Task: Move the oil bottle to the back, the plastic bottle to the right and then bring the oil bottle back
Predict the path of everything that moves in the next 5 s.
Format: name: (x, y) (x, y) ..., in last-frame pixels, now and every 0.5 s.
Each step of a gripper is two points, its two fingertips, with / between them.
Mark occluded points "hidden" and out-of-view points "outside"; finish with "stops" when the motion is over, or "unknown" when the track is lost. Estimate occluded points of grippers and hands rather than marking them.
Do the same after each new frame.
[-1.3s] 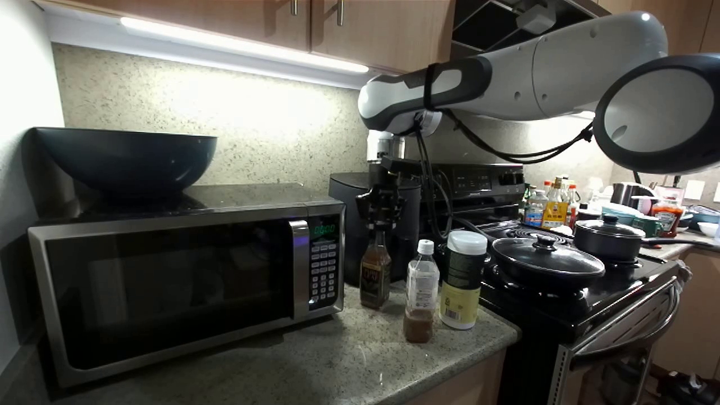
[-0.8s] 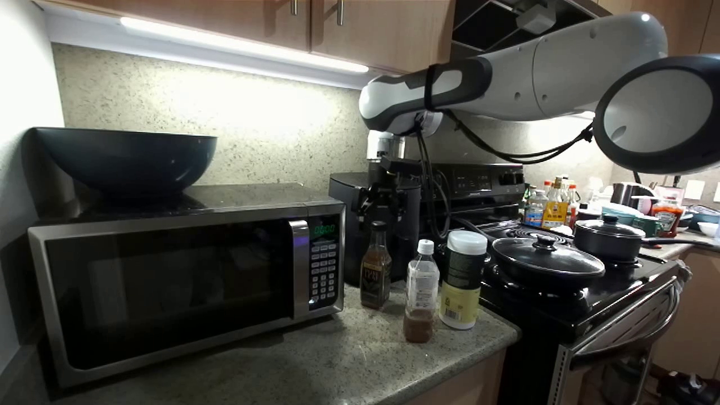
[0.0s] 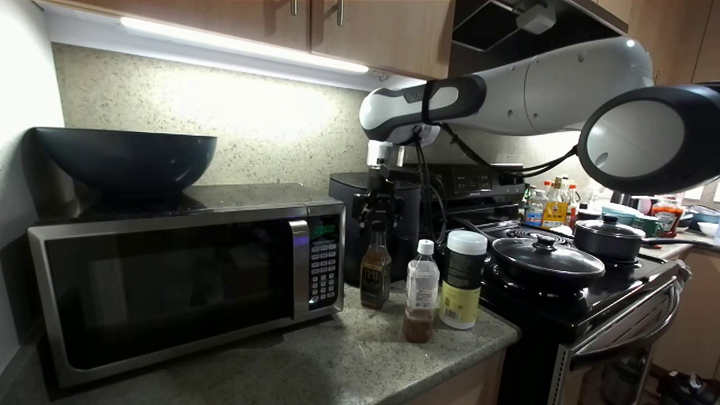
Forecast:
brown oil bottle with dark cap: (376, 270) (374, 270) (374, 270) (374, 270) (374, 270) (372, 270) (372, 268) (371, 260) (371, 250) (368, 249) (362, 249)
black robot gripper: (362, 231)/(391, 233) (369, 235)/(386, 236) (365, 232)/(391, 234) (364, 232)/(393, 234) (368, 235)/(389, 237) (370, 237)/(386, 239) (370, 235)/(385, 236) (369, 226)/(385, 227) (370, 215)/(386, 216) (367, 213)/(383, 214) (359, 213)/(376, 214)

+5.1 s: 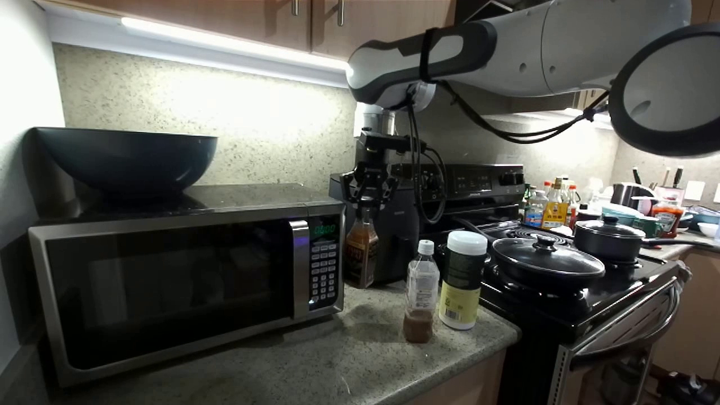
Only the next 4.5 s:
brown oil bottle with dark cap: (361, 249) (360, 249) (362, 256) (362, 263) (363, 288) (363, 303) (364, 307) stops
black robot gripper: (358, 213)/(375, 214) (356, 212)/(374, 213) (357, 219)/(375, 220) (357, 224)/(375, 225) (354, 247)/(375, 248) (352, 260)/(377, 261) (352, 261)/(383, 263) (350, 257)/(392, 261) (349, 254)/(401, 258) (345, 233)/(405, 237)

